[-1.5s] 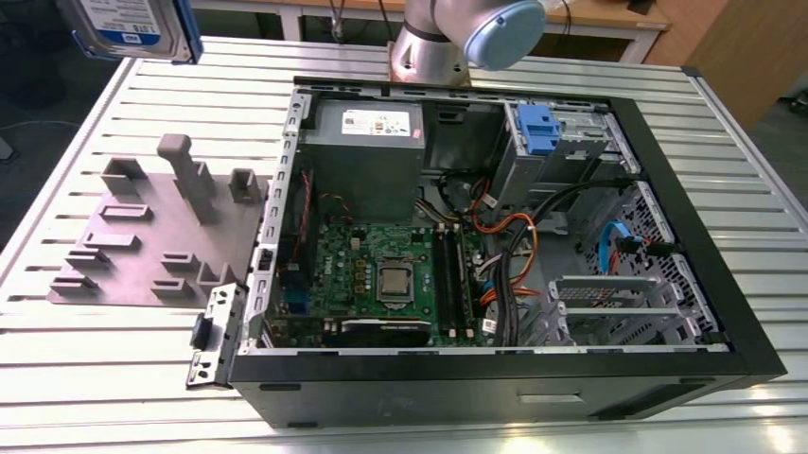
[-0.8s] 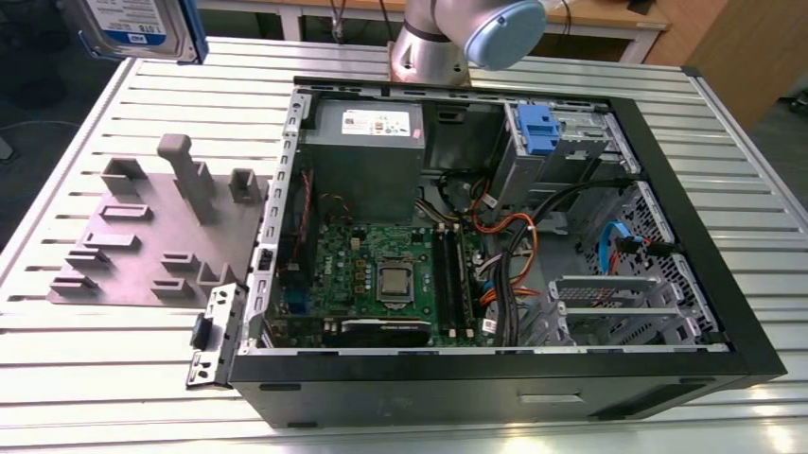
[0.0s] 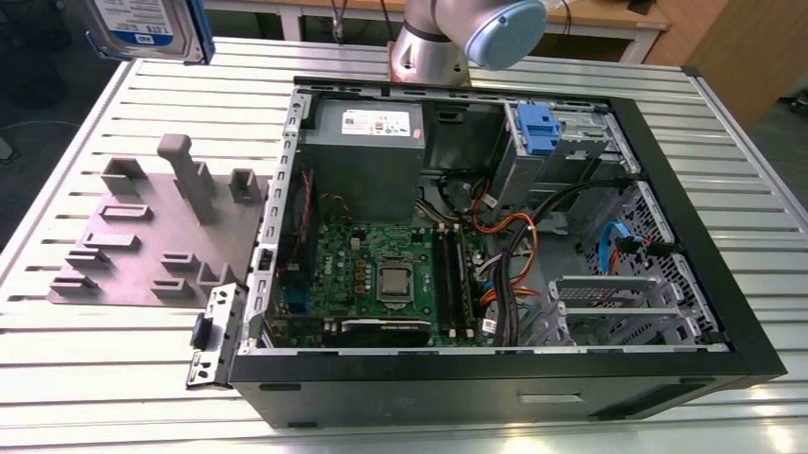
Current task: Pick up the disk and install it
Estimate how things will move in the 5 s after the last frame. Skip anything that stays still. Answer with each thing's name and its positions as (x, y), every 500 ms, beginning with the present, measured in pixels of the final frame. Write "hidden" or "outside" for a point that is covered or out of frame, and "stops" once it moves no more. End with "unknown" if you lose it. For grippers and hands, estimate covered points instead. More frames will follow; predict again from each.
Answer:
hard disk in blue caddy: (146, 25) (148, 26) (149, 26) (150, 26) (150, 27) (154, 28) (162, 29) stops

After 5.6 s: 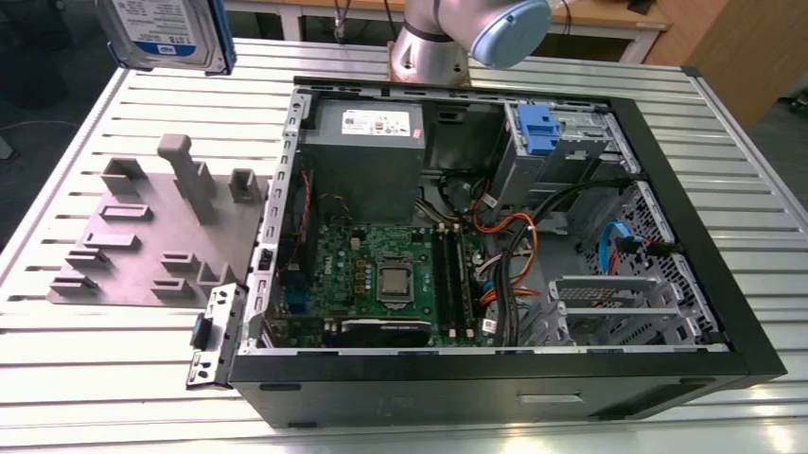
hard disk in blue caddy: (167, 32) (170, 32) (172, 32) (174, 32) (176, 32) (178, 32) (180, 32) (181, 32) (183, 32) stops

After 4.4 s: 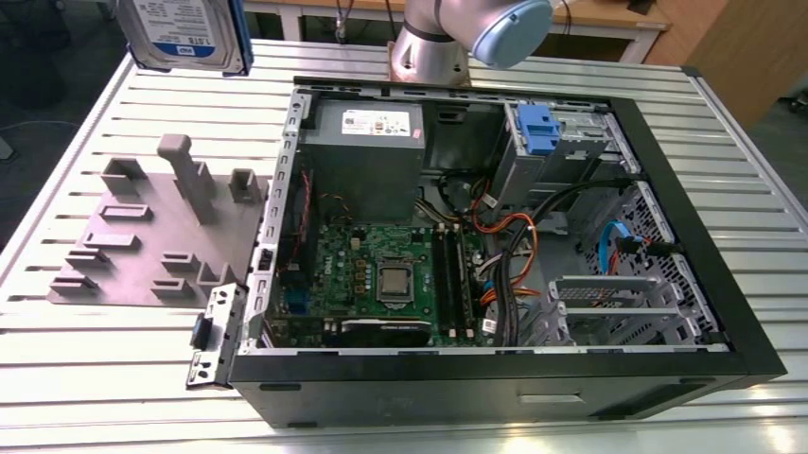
hard disk in blue caddy: (184, 32) (187, 32) (191, 32) (194, 32) (197, 32) (199, 32) (201, 33) (205, 33) (209, 33) (213, 33) (218, 33)

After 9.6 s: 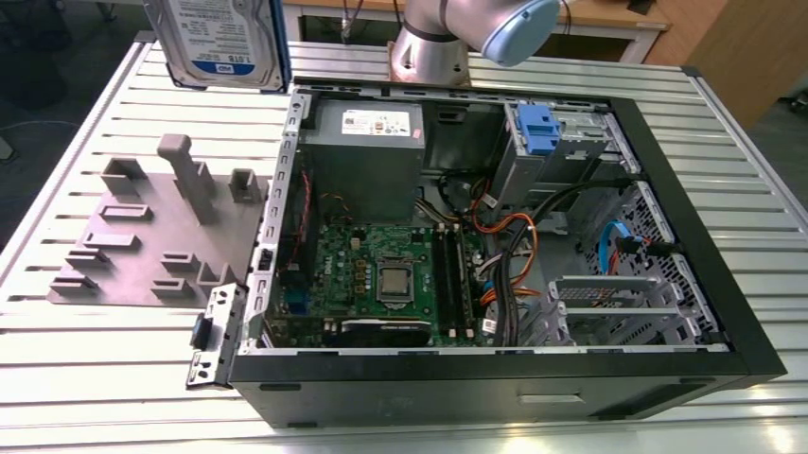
hard disk in blue caddy: (220, 42) (222, 42) (225, 42) (227, 42) (230, 42) (234, 42) (239, 42) (243, 42) (247, 42) (251, 42) (255, 42)

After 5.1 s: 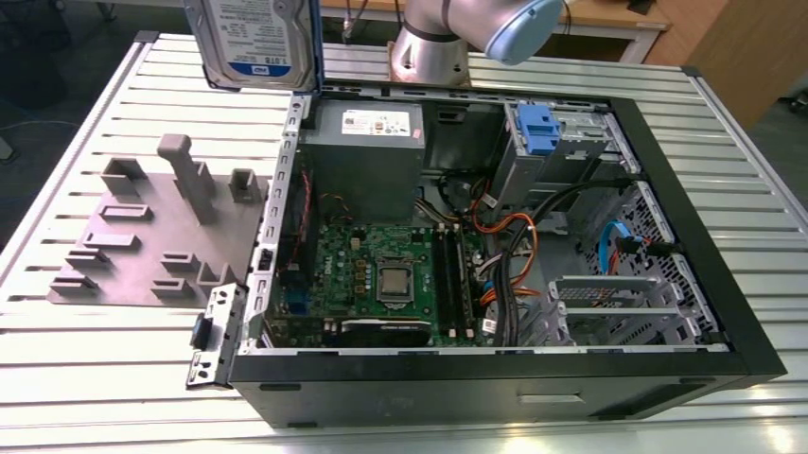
hard disk in blue caddy: (256, 42) (262, 42) (268, 42) (274, 42) (280, 42) (287, 42) (294, 42) (301, 42) stops

